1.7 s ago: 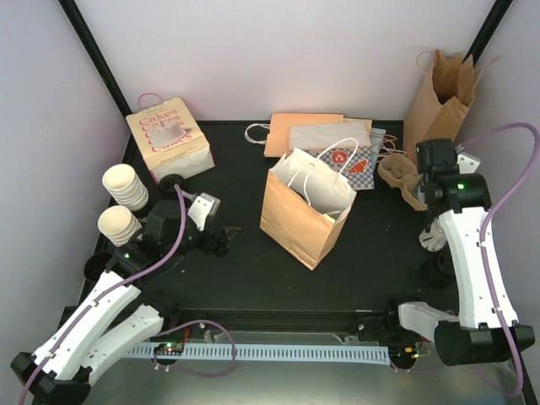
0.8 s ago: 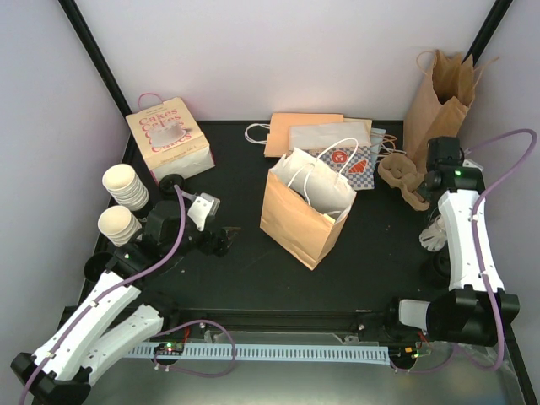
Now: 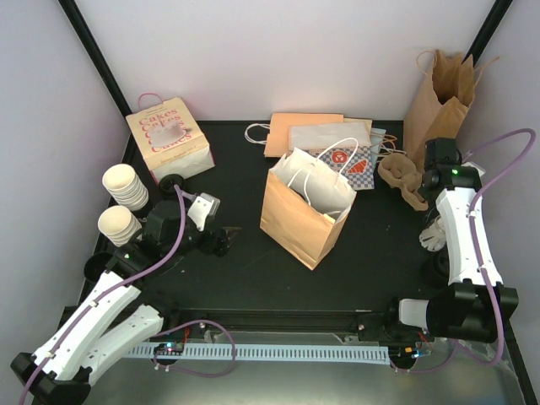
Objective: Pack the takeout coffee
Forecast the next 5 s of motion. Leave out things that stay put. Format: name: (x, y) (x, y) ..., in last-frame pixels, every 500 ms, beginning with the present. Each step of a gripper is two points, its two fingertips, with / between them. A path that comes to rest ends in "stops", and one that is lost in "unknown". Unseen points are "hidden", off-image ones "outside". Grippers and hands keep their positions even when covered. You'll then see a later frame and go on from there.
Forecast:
white wrapped straw: hidden (442, 210) (448, 201) (457, 190) (464, 181) (428, 155) (379, 132) (333, 142) (321, 162) (324, 173) (329, 180)
right gripper: (445, 202)/(448, 204) (447, 195)/(450, 196) (454, 182)/(457, 183) (462, 168)/(465, 170) (470, 157)/(474, 159) (441, 134)/(441, 137) (392, 110)/(390, 114) (349, 119)/(346, 123) (336, 139)/(334, 143) (344, 157)/(343, 168) (356, 174)/(357, 195)

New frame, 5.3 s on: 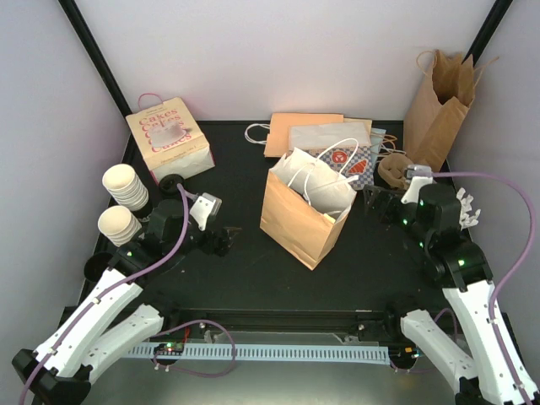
white wrapped straw: (332, 185) (332, 185) (332, 185) (332, 186) (327, 192) (324, 201) (329, 201) stops
left gripper: (241, 229)/(231, 246) (243, 227)/(233, 244) (246, 226)/(236, 243) (246, 226)/(237, 243) (242, 223)/(236, 240) (238, 219)/(236, 238) (227, 208)/(228, 230) (196, 193)/(208, 210) (157, 188)/(193, 187) stops
right gripper: (364, 186)/(366, 213) (378, 195)/(372, 220) (379, 210)/(368, 232) (365, 212)/(356, 234) (352, 220)/(342, 242) (344, 214)/(340, 241) (349, 192)/(348, 222) (359, 191)/(353, 211) (367, 188)/(363, 208) (370, 184)/(364, 205) (370, 183)/(364, 203)

